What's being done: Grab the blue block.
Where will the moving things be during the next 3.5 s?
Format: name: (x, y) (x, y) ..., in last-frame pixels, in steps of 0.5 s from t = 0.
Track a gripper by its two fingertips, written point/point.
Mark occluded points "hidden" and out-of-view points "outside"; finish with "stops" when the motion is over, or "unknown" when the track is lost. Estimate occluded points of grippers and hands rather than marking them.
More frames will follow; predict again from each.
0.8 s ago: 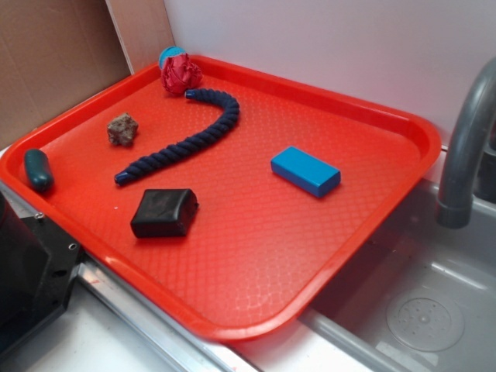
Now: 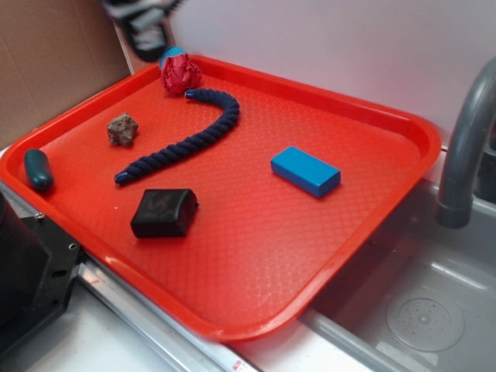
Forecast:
blue rectangular block: (305, 170) (305, 170) (305, 170) (306, 170) (308, 168) (310, 166) (241, 119) (153, 61)
black robot gripper: (152, 59)/(164, 19) (142, 74)/(159, 34) (209, 108)/(243, 71) (239, 150)/(298, 109) (250, 163)/(305, 129) (262, 176)/(313, 149) (202, 137)/(239, 111) (123, 86)/(144, 58)

